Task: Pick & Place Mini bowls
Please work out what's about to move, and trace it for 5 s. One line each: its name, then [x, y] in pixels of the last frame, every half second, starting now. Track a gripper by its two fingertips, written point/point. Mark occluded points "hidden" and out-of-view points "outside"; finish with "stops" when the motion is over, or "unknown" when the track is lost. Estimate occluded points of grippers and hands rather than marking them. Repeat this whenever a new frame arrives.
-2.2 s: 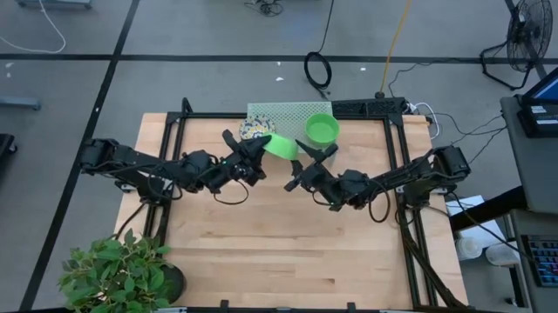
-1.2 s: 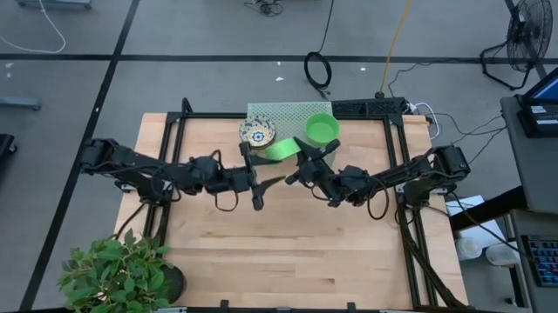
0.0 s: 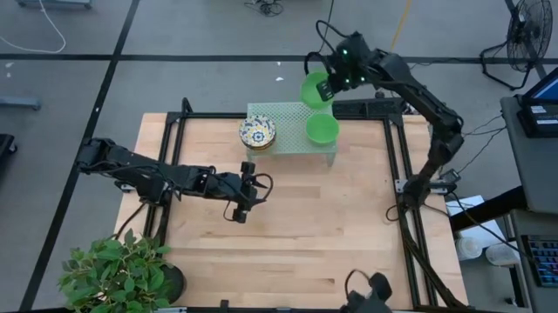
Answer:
green mini bowl: [317, 90] [318, 110] [322, 123] [322, 127] stops
robot's left gripper: [268, 187]/[266, 198] [267, 187]/[265, 199] [267, 188]/[265, 198] [267, 188]/[265, 199] [267, 188]/[265, 197] [236, 178]/[234, 190] [207, 164]/[209, 177] [216, 171]/[215, 182] [219, 173]/[219, 185] stops
robot's right gripper: [325, 82]/[325, 82] [326, 105]/[326, 105] [331, 119]/[331, 119] [329, 121]/[331, 119] [331, 108]/[337, 104] [345, 129]/[348, 124] [368, 141]/[369, 139] [355, 165]/[355, 165] [347, 173]/[347, 173] stops

